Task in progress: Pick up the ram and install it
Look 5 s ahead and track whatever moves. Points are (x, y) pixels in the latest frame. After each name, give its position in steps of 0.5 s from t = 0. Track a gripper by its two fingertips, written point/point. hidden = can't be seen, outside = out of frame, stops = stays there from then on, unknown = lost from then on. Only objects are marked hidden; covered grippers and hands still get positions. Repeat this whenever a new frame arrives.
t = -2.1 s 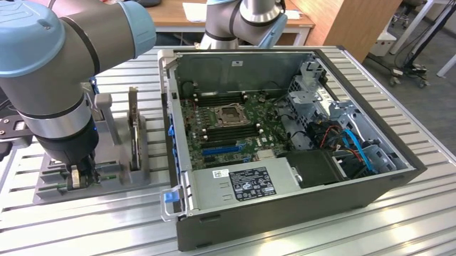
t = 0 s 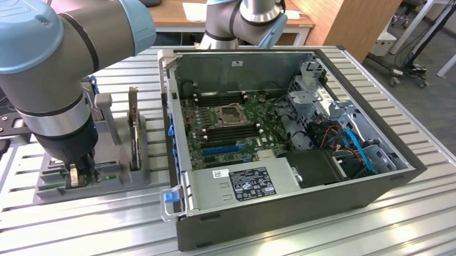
green RAM stick: (77, 183) (76, 181) (75, 178) (73, 176) (70, 172) (66, 168) (62, 163) (58, 156) (53, 150) (48, 145) (45, 139)
gripper: (90, 179)/(90, 179) (90, 177)/(90, 178) (88, 175)/(88, 175) (86, 172)/(86, 172) (84, 168)/(84, 168) (81, 163)/(81, 163) (78, 157)/(78, 158) (75, 151)/(75, 152) (71, 145)/(71, 146) (68, 139)/(68, 140) (64, 133)/(64, 133)

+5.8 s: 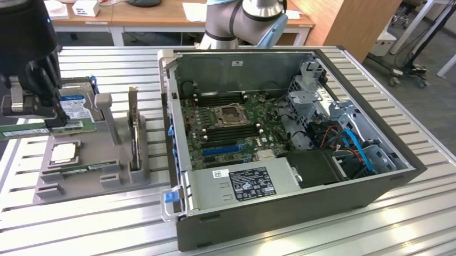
green RAM stick: (39, 129) (35, 124) (32, 119) (31, 117) (31, 116) (34, 115) (40, 115) (50, 115) (62, 114) (76, 113) (88, 112)
gripper: (59, 123)/(59, 124) (56, 118)/(55, 118) (53, 114)/(53, 115) (51, 110)/(51, 111) (51, 110)/(51, 111) (52, 110)/(52, 111) (61, 109)/(61, 110) (71, 109)/(71, 109) (84, 108)/(84, 108) (97, 107)/(97, 108) (108, 106)/(108, 107)

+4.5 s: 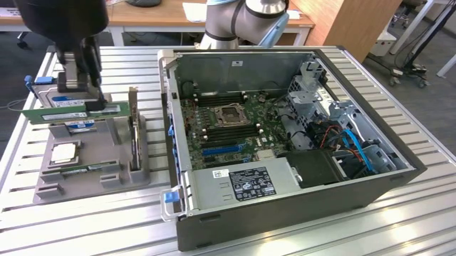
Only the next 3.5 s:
green RAM stick: (76, 113) (88, 112) (101, 112) (113, 110) (124, 110) (133, 109) (143, 108) (148, 108)
gripper: (97, 107)/(97, 108) (108, 106)/(108, 107) (120, 105)/(120, 106) (133, 104)/(133, 105) (142, 104)/(142, 104) (151, 103)/(151, 104) (160, 103)/(160, 103) (171, 102)/(171, 102)

